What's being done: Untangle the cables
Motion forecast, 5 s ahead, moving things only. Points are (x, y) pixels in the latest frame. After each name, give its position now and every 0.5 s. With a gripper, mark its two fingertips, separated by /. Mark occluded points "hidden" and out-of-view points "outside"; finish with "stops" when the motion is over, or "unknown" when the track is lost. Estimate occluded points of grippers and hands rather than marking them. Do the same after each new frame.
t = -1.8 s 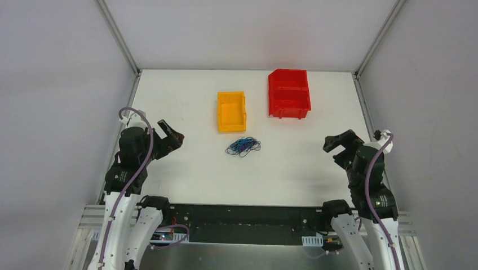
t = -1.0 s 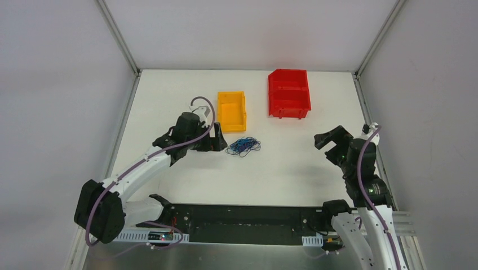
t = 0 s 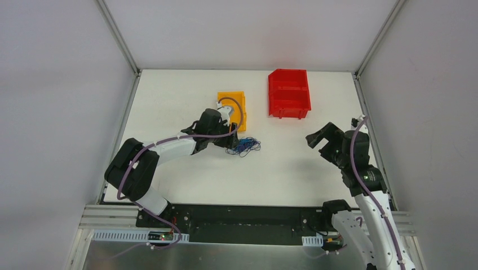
tangled bundle of blue and dark cables: (243, 146) (243, 150) (242, 153) (240, 156) (237, 156) (237, 156) (236, 154) (235, 152) (222, 152) (214, 152) (206, 154)
thin dark purple cable: (244, 147) (244, 151) (243, 155) (241, 157) (238, 157) (239, 157) (244, 155) (249, 153) (263, 149) (271, 149) (270, 152)
thin blue cable: (243, 146) (243, 150) (242, 153) (241, 156) (238, 156) (237, 156) (237, 154) (237, 152) (224, 152) (217, 152) (209, 154)
robot's left gripper: (230, 140)/(240, 143) (236, 147)/(236, 147) (236, 148)/(236, 148) (236, 149)/(236, 149) (232, 151)/(232, 151) (230, 158)/(230, 158) (229, 158)/(229, 158) (219, 154)/(219, 154) (199, 148)/(199, 148) (187, 149)/(187, 148) (177, 149)/(177, 149)
robot's right gripper: (307, 137)/(324, 149) (299, 139)/(314, 149) (280, 144)/(294, 152) (259, 154)/(272, 158) (246, 156)/(255, 159) (249, 152)/(256, 154) (250, 151)/(253, 153) (265, 148)/(265, 148) (299, 140)/(299, 140) (320, 145)/(320, 145) (324, 148)/(324, 148)

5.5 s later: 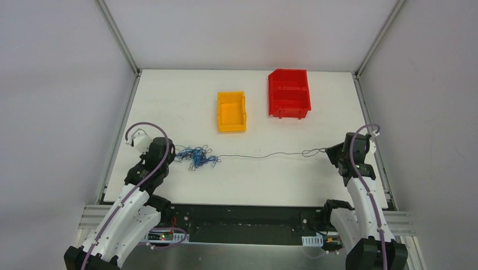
thin dark purple cable: (267, 154) (241, 155) (240, 155) (240, 155) (240, 155) (240, 155) (241, 155) (241, 155) (244, 155) (248, 156) (264, 155)
robot's left gripper: (165, 152)/(165, 152) (179, 151)/(180, 151) (174, 155)/(192, 144) (183, 165)/(198, 150) (179, 172)/(193, 152) (180, 167)/(192, 147) (187, 167)/(198, 147) (191, 167)/(201, 147) (198, 170)/(209, 153) (188, 162)/(193, 154) (180, 155)/(181, 154)
robot's right gripper: (327, 149)/(327, 149) (289, 142)/(301, 151) (251, 156)/(268, 156) (230, 160)/(246, 154) (217, 163)/(229, 155) (227, 162)/(227, 162) (225, 160)/(225, 160) (225, 161)/(225, 161) (226, 161)/(226, 161) (244, 157)/(244, 157) (284, 148)/(284, 148)

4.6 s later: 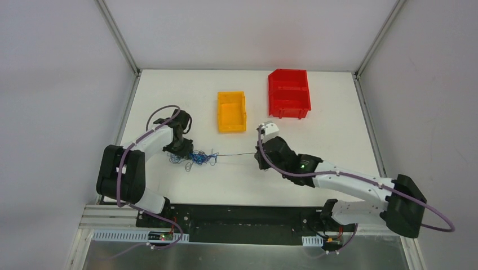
thin dark purple cable: (255, 156) (268, 154) (282, 153) (285, 152) (282, 151) (280, 151) (277, 151) stops
robot's left gripper: (187, 158)/(189, 156) (178, 155)/(178, 154) (181, 152)/(182, 150) (184, 149)/(191, 143) (186, 149)/(204, 138) (187, 147)/(204, 136) stops
robot's right gripper: (256, 155)/(256, 155) (300, 144)/(300, 144) (291, 141)/(292, 141) (290, 137)/(310, 146) (292, 137)/(311, 147) (285, 134)/(301, 145) (272, 141)/(290, 148) (275, 143)/(294, 147) (281, 140)/(299, 148) (265, 141)/(285, 144) (279, 140)/(279, 140)

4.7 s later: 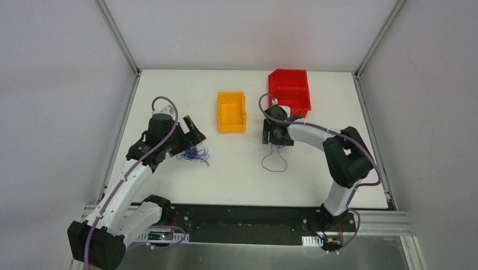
thin dark purple cable: (275, 154) (277, 149) (284, 109) (290, 75) hidden hidden hidden hidden hidden (297, 123) (297, 123)
red plastic bin: (289, 93) (289, 93) (289, 93) (289, 93) (289, 93) (289, 95) (291, 106) (293, 111) stops
robot's right gripper: (268, 142)/(285, 143) (277, 139)/(277, 139) (282, 79)/(282, 79) (290, 71)/(290, 71) (297, 96)/(297, 96) (300, 104)/(300, 104) (299, 118)/(299, 118) (300, 129)/(300, 129) (297, 127)/(298, 128) (295, 123)/(302, 125) (292, 109)/(310, 116)

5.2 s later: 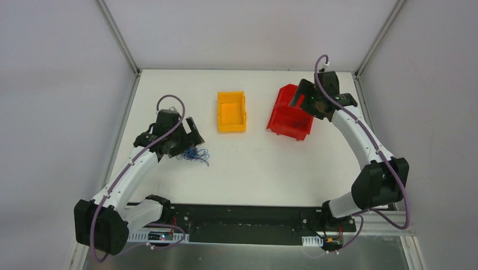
tangled bundle of blue and dark cables: (194, 154) (194, 153) (212, 150) (231, 150) (235, 151) (232, 147) (203, 146) (184, 152) (196, 152) (200, 150) (203, 150)
thin blue cable: (196, 155) (196, 155) (216, 152) (235, 153) (239, 155) (241, 148) (269, 139) (294, 144) (270, 140) (277, 102) (290, 82)
robot's left gripper: (184, 150)/(204, 140) (173, 150)/(189, 139) (196, 146)/(196, 146) (227, 146)/(227, 146) (231, 149)/(231, 149) (231, 146)/(231, 146) (183, 146)/(183, 146) (169, 152)/(169, 152) (188, 149)/(188, 149) (192, 148)/(193, 148) (194, 149)/(195, 148)
robot's right gripper: (291, 104)/(309, 112) (263, 129)/(280, 133) (253, 143)/(268, 144) (248, 154)/(257, 154) (248, 154)/(254, 151) (251, 153)/(251, 153) (308, 133)/(308, 133) (315, 136)/(315, 136) (281, 132)/(281, 132) (287, 88)/(287, 88) (305, 66)/(305, 66)

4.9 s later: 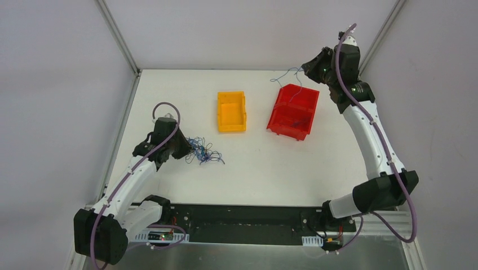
tangled bundle of blue and dark cables: (202, 151) (208, 146) (210, 144) (213, 142) (218, 141) (230, 144) (240, 157) (242, 164) stops
thin blue cable: (289, 81) (295, 89) (297, 96) (296, 99) stops
robot's left gripper: (194, 149)/(194, 148) (200, 141)/(200, 141) (201, 139)/(202, 139) (203, 138)/(204, 138) (209, 138)/(210, 138) (224, 141)/(225, 141) (232, 147)/(239, 146) (211, 147)/(230, 143) (202, 143)/(220, 138) (215, 141)/(228, 138) (226, 147)/(233, 145)
robot's right gripper: (304, 66)/(304, 66) (307, 75)/(307, 75) (309, 90)/(309, 90) (299, 101)/(300, 101) (296, 78)/(304, 81) (269, 112)/(281, 116) (273, 137)/(286, 140) (268, 140)/(281, 143) (259, 150)/(272, 151) (249, 154)/(260, 154) (241, 158)/(253, 157)

